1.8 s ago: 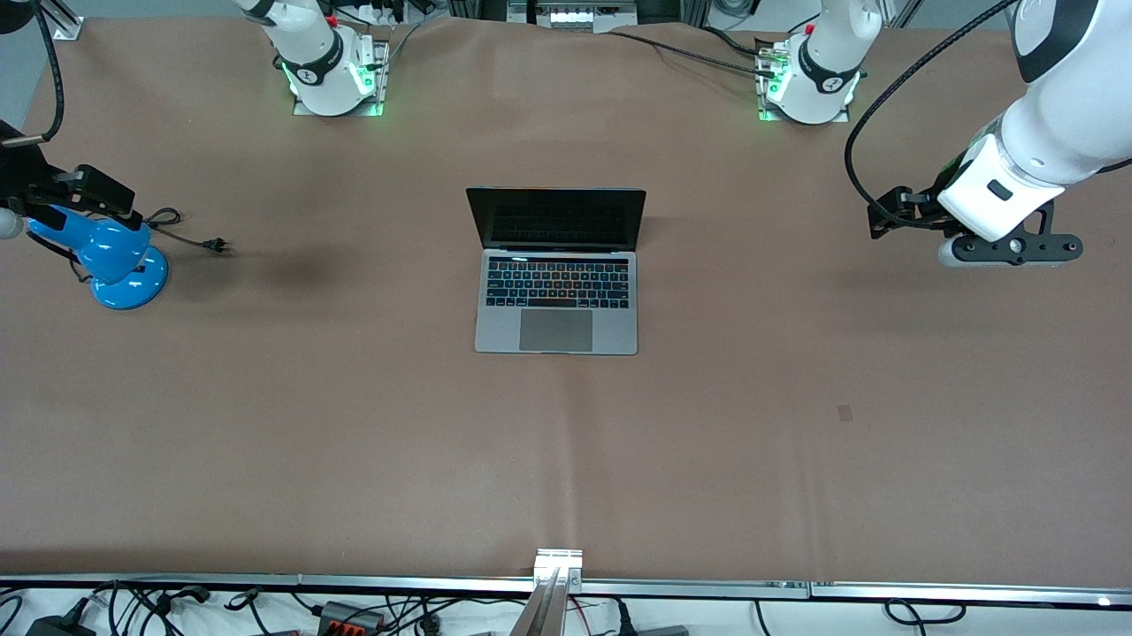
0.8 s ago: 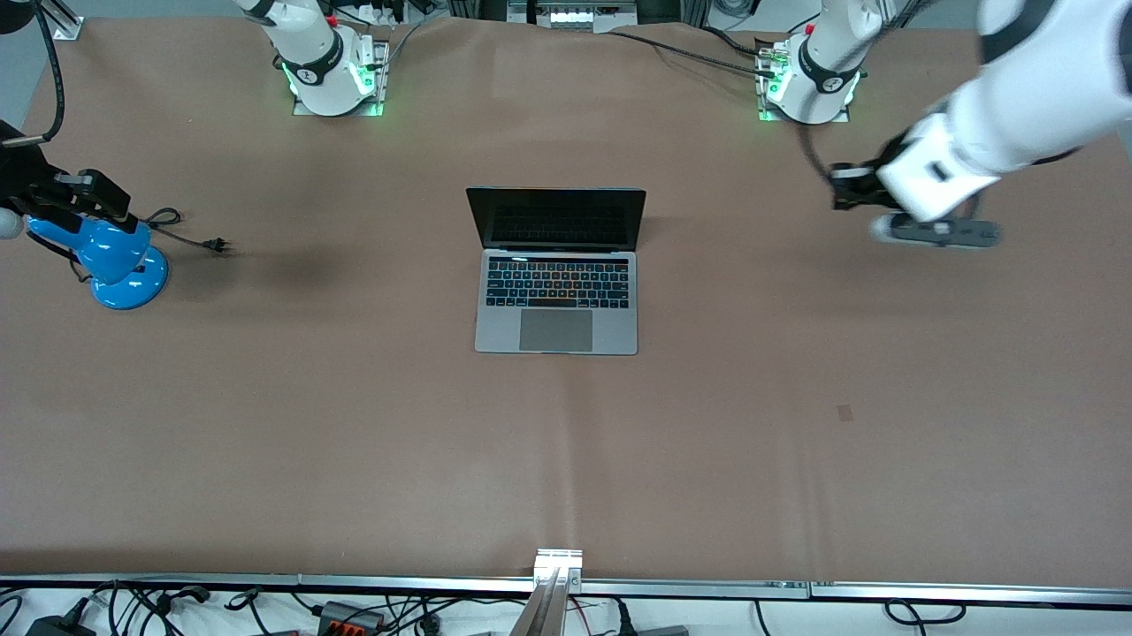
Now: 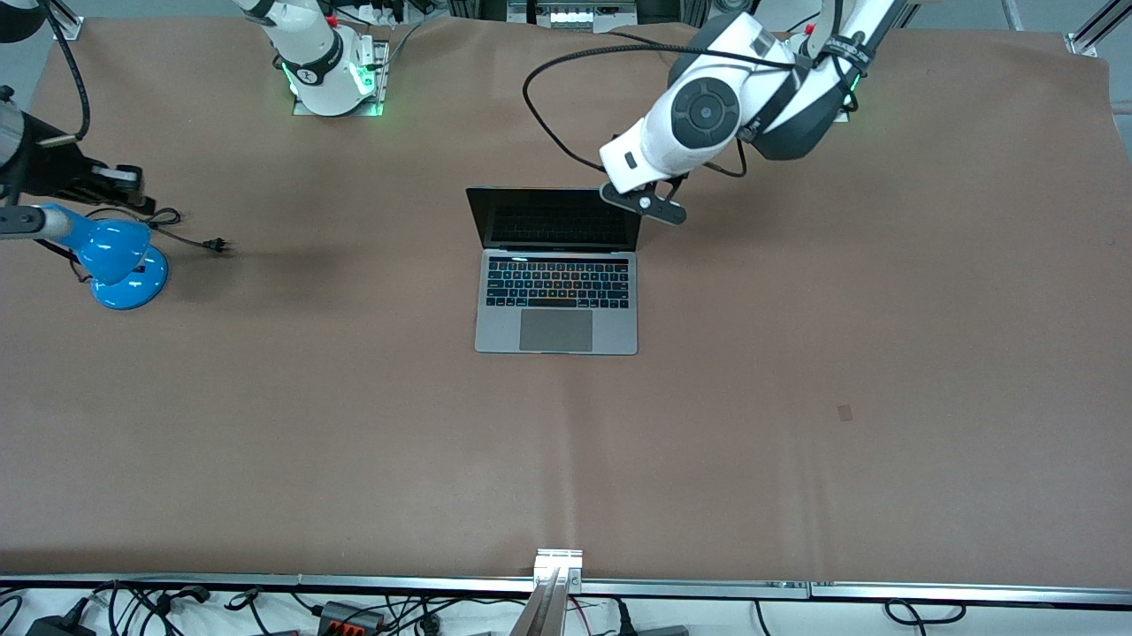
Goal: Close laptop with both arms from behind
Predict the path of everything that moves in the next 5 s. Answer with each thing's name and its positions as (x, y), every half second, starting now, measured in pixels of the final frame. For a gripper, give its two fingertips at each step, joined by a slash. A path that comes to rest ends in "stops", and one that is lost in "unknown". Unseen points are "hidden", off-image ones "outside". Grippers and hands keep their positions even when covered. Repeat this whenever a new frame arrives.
silver laptop: (555, 270) (555, 270) (555, 270) (555, 270) (555, 270) (555, 270) (555, 271) (555, 280) (555, 293) stops
robot's left gripper: (638, 166)/(639, 167) (637, 150)/(638, 150) (639, 151)/(639, 151) (639, 151)/(640, 151) (639, 151)/(640, 151) (640, 152)/(640, 153) (632, 182)/(632, 182) (625, 199)/(625, 199) (628, 232)/(628, 232) (629, 264)/(629, 264) (630, 288)/(630, 288)
robot's right gripper: (150, 209)/(151, 209) (220, 183)/(220, 183) (306, 187)/(307, 186) (357, 164)/(358, 164) (425, 162)/(425, 162) (467, 164)/(468, 164) (475, 177)/(475, 177) (476, 195)/(476, 195) (480, 222)/(480, 222) (482, 250)/(483, 250) (484, 278)/(485, 278)

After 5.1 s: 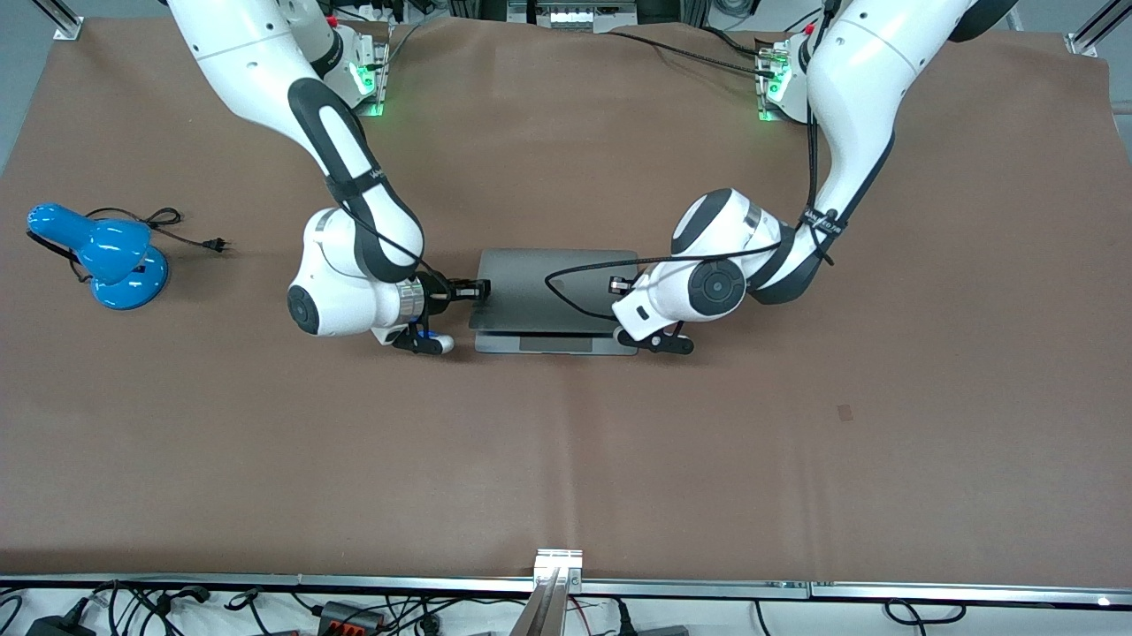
robot's left gripper: (629, 292)/(630, 292) (626, 314)/(627, 314) (629, 323)/(630, 323) (662, 325)/(662, 325) (761, 304)/(761, 304) (879, 260)/(899, 262) (909, 253)/(972, 256) (916, 232)/(982, 233) stops
robot's right gripper: (485, 284)/(485, 284) (487, 303)/(487, 303) (487, 304)/(488, 304) (476, 315)/(477, 315) (404, 306)/(404, 306) (308, 278)/(323, 278) (203, 260)/(261, 264) (68, 286)/(136, 288) (53, 289)/(125, 291) (77, 220)/(145, 222) (72, 224)/(141, 226)

